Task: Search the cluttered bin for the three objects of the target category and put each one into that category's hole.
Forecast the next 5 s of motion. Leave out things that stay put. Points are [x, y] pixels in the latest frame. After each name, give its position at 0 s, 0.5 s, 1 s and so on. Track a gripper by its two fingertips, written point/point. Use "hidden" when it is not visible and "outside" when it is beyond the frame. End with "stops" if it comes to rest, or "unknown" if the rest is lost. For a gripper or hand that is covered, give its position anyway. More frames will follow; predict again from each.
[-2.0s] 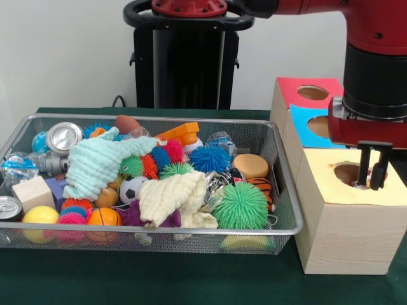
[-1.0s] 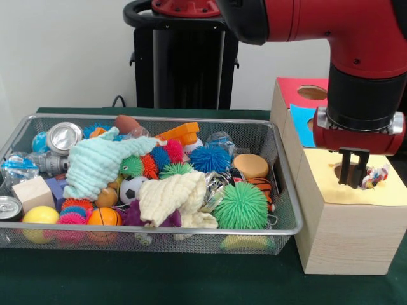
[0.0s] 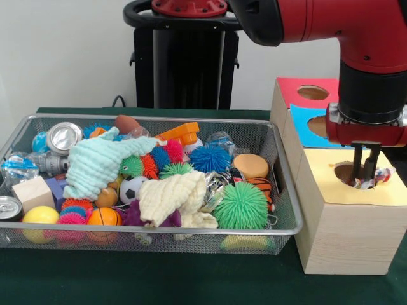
gripper: [357, 177]/[357, 177] [368, 178]/[368, 178] [369, 181]/[369, 181] [365, 189]/[365, 189] [356, 194]/[356, 194] [343, 198]/[343, 198] [339, 192]/[339, 192] [344, 186]/[344, 186] [364, 174]/[364, 174] [379, 165]/[379, 165] [385, 164]/[385, 164]

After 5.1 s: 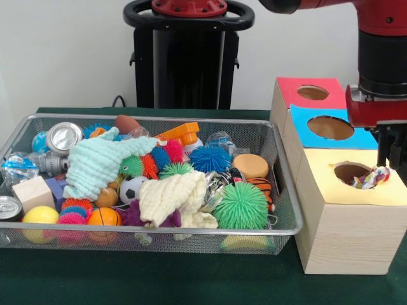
multicolored rope toy: [373, 178] [371, 179] [370, 180] [370, 179] [369, 178] [368, 178] [368, 177] [368, 177] [367, 177] [367, 176] [363, 174]
gripper: [384, 166]/[384, 166] [381, 179]/[381, 179] [376, 188]/[376, 188] [375, 188]/[375, 188] [373, 187]/[373, 187] [372, 184]/[372, 184] [371, 185]/[371, 185] [371, 185]/[371, 185] [371, 185]/[371, 185] [365, 185]/[365, 185] [335, 189]/[335, 189]

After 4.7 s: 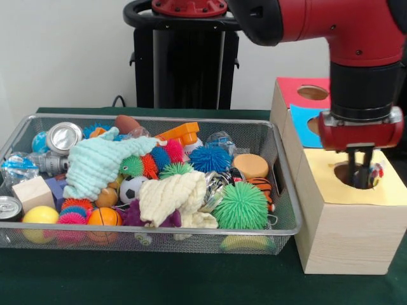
multicolored rope toy: [368, 175] [360, 174] [358, 173] [358, 173] [358, 173] [357, 172] [357, 172] [357, 172] [363, 174] stops
gripper: [351, 187]/[351, 187] [334, 190]/[334, 190] [334, 192]/[334, 192] [334, 191]/[334, 191] [334, 189]/[334, 189] [334, 179]/[334, 179] [333, 171]/[333, 171] [333, 170]/[333, 170] [333, 168]/[333, 168] [313, 145]/[313, 145] [304, 137]/[304, 137]

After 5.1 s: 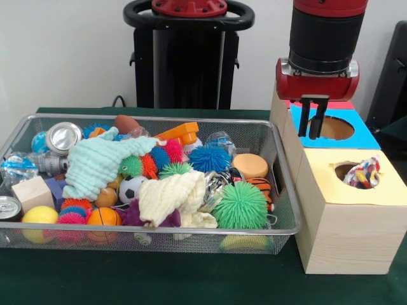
gripper: [304, 137]/[304, 137] [321, 135]/[321, 135] [353, 131]/[353, 131] [376, 135]/[376, 135] [383, 149]/[383, 149] [385, 160]/[385, 160] [381, 163]/[381, 163] [371, 167]/[371, 167] [351, 171]/[351, 171] [343, 170]/[343, 170] [350, 162]/[350, 162]

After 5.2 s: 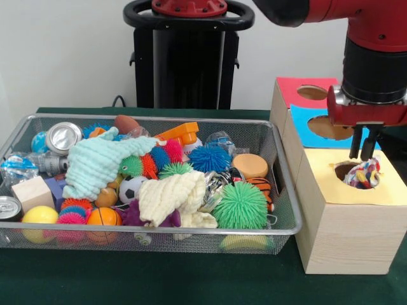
gripper: [356, 158]/[356, 158] [363, 149]/[363, 149] [365, 152]/[365, 152] [362, 163]/[362, 163] [362, 166]/[362, 166] [362, 166]/[362, 166] [362, 166]/[362, 166] [367, 168]/[367, 168] [373, 167]/[373, 167] [375, 177]/[375, 177] [366, 184]/[366, 184]

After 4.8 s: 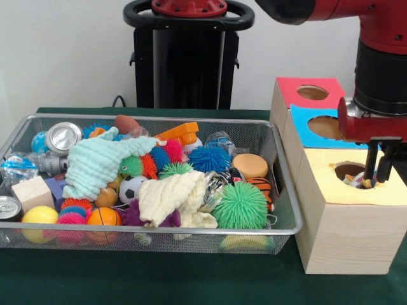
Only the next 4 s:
gripper: [370, 180]/[370, 180] [365, 190]/[365, 190] [351, 196]/[351, 196] [314, 202]/[314, 202] [280, 212]/[280, 212] [252, 220]/[252, 220] [236, 244]/[236, 244] [247, 260]/[247, 260] [249, 268]/[249, 268]

